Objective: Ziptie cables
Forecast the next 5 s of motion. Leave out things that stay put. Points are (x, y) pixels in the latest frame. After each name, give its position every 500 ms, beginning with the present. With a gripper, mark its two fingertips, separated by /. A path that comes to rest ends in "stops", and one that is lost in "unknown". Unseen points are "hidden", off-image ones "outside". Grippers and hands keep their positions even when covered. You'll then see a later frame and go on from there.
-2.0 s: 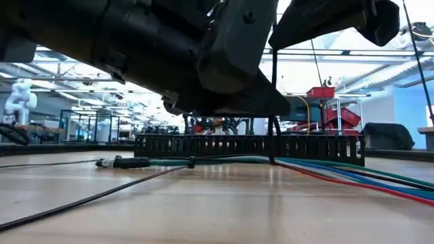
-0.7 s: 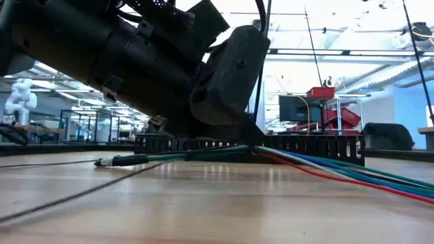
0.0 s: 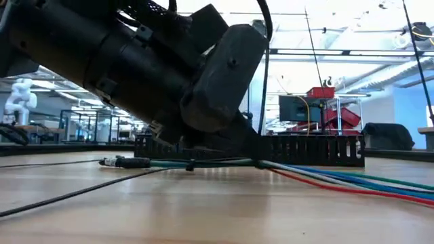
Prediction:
multicolored cable bundle: (270, 167) (274, 175) (275, 176) (275, 176) (273, 176) (271, 177) stops
black zip tie: (105, 185) (105, 176) (105, 181) (105, 188) (104, 186) (102, 183) (97, 182) (97, 182) (97, 181) (96, 179) (93, 171)
black zip tie: (265, 85) (276, 111) (292, 128) (309, 143) (307, 151) (303, 157) (288, 155) (281, 142) (282, 140) (284, 137) (285, 129)
left gripper: (267, 159)/(259, 160) (274, 166)/(266, 166) (291, 119)/(277, 127) (309, 66)/(288, 82) (296, 100)/(278, 109) (278, 146)/(267, 146) (277, 153)/(267, 153) (278, 152)/(269, 153) (273, 158)/(264, 159) (265, 165)/(256, 164) (263, 165)/(255, 165)
right gripper: outside outside outside (350, 84)/(343, 70) (346, 119)/(335, 102) (342, 159)/(326, 139) (308, 159)/(301, 148) (301, 153)/(298, 147) (302, 152)/(299, 146) (303, 150)/(300, 143) (301, 133)/(299, 127)

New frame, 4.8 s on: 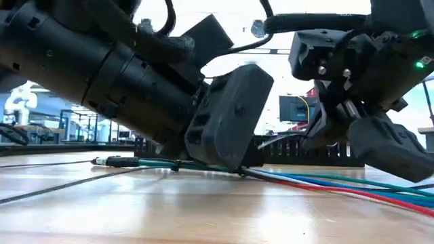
multicolored cable bundle: (266, 176) (271, 177) (276, 169) (292, 138) (292, 121) (308, 148) (297, 169) (289, 171) (286, 170) stops
black zip tie: (95, 178) (92, 163) (95, 141) (109, 149) (111, 168) (155, 193) (210, 171) (162, 179) (119, 189) stops
black zip tie: (285, 136) (285, 121) (299, 86) (326, 57) (331, 56) (346, 82) (307, 106) (301, 99) (302, 91) (277, 90) (244, 82)
left gripper: (262, 164)/(254, 164) (264, 167)/(256, 167) (276, 160)/(269, 160) (311, 124)/(301, 127) (329, 85)/(302, 97) (320, 109)/(293, 117) (272, 155)/(253, 158) (253, 136)/(241, 138) (232, 120)/(224, 122) (199, 143)/(192, 143) (188, 128)/(181, 128)
right gripper: (303, 148)/(300, 142) (300, 117)/(297, 112) (301, 91)/(297, 85) (324, 65)/(319, 59) (344, 66)/(337, 61) (348, 98)/(342, 92) (322, 139)/(316, 132) (326, 145)/(320, 138) (332, 156)/(324, 149) (330, 174)/(318, 166) outside

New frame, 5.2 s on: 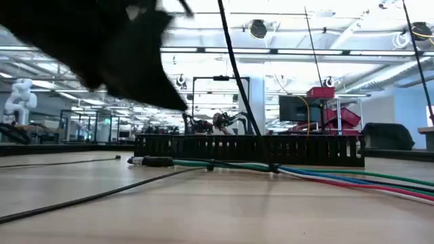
multicolored cable bundle: (282, 170) (282, 170) (284, 170) (287, 170) (296, 171) (296, 171) (285, 172) (274, 174) (271, 164) (269, 147) (261, 126)
black zip tie: (115, 190) (115, 190) (117, 196) (127, 202) (171, 208) (172, 205) (146, 203) (118, 202) (129, 201) (149, 188) (153, 154)
black zip tie: (237, 78) (233, 78) (226, 153) (231, 213) (281, 212) (286, 210) (270, 209) (251, 208) (250, 206) (226, 196) (146, 168)
left gripper: (186, 108)/(180, 108) outside outside (161, 33)/(156, 39) (174, 112)/(177, 103) (177, 158)/(185, 148) (165, 169)/(174, 161) (149, 175)/(160, 166) (149, 160)/(158, 154) (152, 134)/(159, 131) (158, 99)/(164, 97)
right gripper: outside outside outside (270, 196)/(256, 187) outside outside outside (350, 199)/(335, 177) (370, 190)/(357, 174) (394, 163)/(384, 154) (393, 91)/(383, 86)

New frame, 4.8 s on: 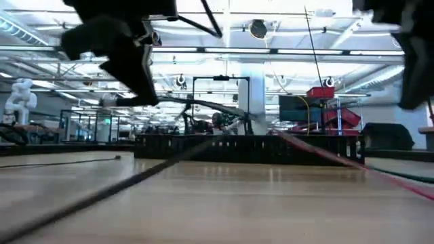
multicolored cable bundle: (261, 124) (261, 130) (273, 73) (266, 74) (259, 75) (259, 75) (258, 75) (259, 75) (259, 75) (278, 69) (305, 61)
black zip tie: (159, 149) (142, 161) (166, 106) (159, 95) (153, 83) (153, 86) (152, 87) (151, 87) (153, 87) (172, 67) (200, 34)
black zip tie: (146, 174) (146, 159) (149, 95) (144, 86) (139, 77) (145, 86) (149, 91) (149, 91) (149, 89) (170, 63) (193, 28)
left gripper: (151, 104)/(157, 102) (169, 91)/(175, 89) (188, 29)/(195, 26) (185, 23)/(192, 20) (182, 17)/(189, 14) (181, 18)/(187, 15) (180, 19)/(186, 16) (181, 18)/(188, 16) (181, 18)/(188, 16) outside outside
right gripper: (410, 109)/(400, 105) (368, 65)/(357, 58) (328, 94)/(322, 87) (321, 106)/(315, 99) (315, 119)/(309, 111) (344, 126)/(338, 119) (383, 113)/(377, 108) (419, 114)/(412, 110) (400, 106)/(394, 102) (321, 88)/(313, 82) (273, 93)/(268, 87)

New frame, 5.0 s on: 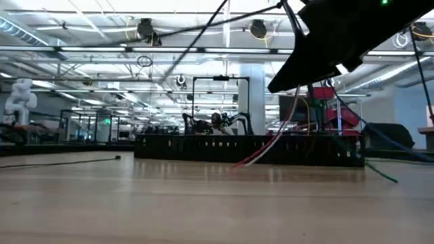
multicolored cable bundle: (305, 61) (301, 60) (297, 60) (293, 67) (292, 96) (288, 127) (286, 143) (288, 153) (285, 137) (279, 149) (270, 153)
black zip tie: (200, 34) (194, 62) (188, 89) (183, 122) (173, 152) (173, 142) (200, 102) (184, 102) (186, 88) (200, 85) (202, 74)
black zip tie: (193, 28) (210, 54) (227, 79) (242, 116) (243, 146) (217, 157) (220, 106) (241, 75) (270, 72) (278, 71) (269, 73)
black slotted cable duct: (250, 149) (250, 149) (250, 149) (250, 149) (250, 149) (248, 149) (246, 150) (250, 150) (241, 137) (237, 146) (229, 149)
left gripper: outside outside (186, 43)/(192, 41) (186, 70)/(193, 68) (186, 113)/(193, 110) (180, 136)/(186, 134) (175, 144)/(182, 142) (174, 149)/(180, 147) (182, 138)/(189, 136) (173, 142)/(180, 140) (156, 145)/(163, 143)
right gripper: (273, 93)/(268, 87) (295, 96)/(290, 90) (317, 98)/(312, 94) (336, 89)/(330, 86) (336, 108)/(331, 104) (342, 138)/(336, 135) (342, 142)/(336, 139) (351, 148)/(344, 144) (344, 126)/(338, 122) (352, 120)/(346, 116) (356, 121)/(350, 116)

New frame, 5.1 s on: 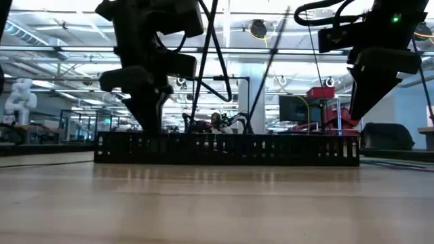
multicolored cable bundle: (268, 153) (256, 154) (244, 154) (234, 155) stops
black zip tie: (202, 71) (171, 77) (167, 74) (167, 71) (167, 71) (167, 71) (168, 71) (166, 71) (154, 71) (145, 71) (132, 71)
black zip tie: (267, 73) (239, 71) (225, 71) (216, 71) (216, 71) (216, 71) (217, 71) (215, 71) (200, 71) (191, 71) (180, 71)
black slotted cable duct: (227, 149) (213, 149) (197, 149) (183, 149) (183, 149) (183, 149) (183, 149) (183, 149) (184, 149) (183, 149) (189, 150)
black zip tie: (60, 163) (55, 163) (44, 164) (34, 165) (34, 165) (33, 163) (33, 160) stops
left gripper: (152, 145)/(159, 143) (135, 147)/(143, 145) (135, 117)/(143, 115) (120, 85)/(126, 83) (20, 144)/(35, 140) (0, 164)/(2, 160) (32, 159)/(40, 156) (60, 152)/(73, 150) (74, 139)/(83, 137) (112, 118)/(119, 114) (125, 109)/(131, 104)
right gripper: (357, 121)/(351, 117) (357, 121)/(351, 117) (345, 114)/(340, 110) (314, 101)/(309, 97) (273, 97)/(268, 94) (287, 119)/(282, 115) (272, 110)/(267, 106) (259, 103)/(255, 99) (258, 100)/(254, 96) (249, 121)/(245, 117) (243, 125)/(238, 121)

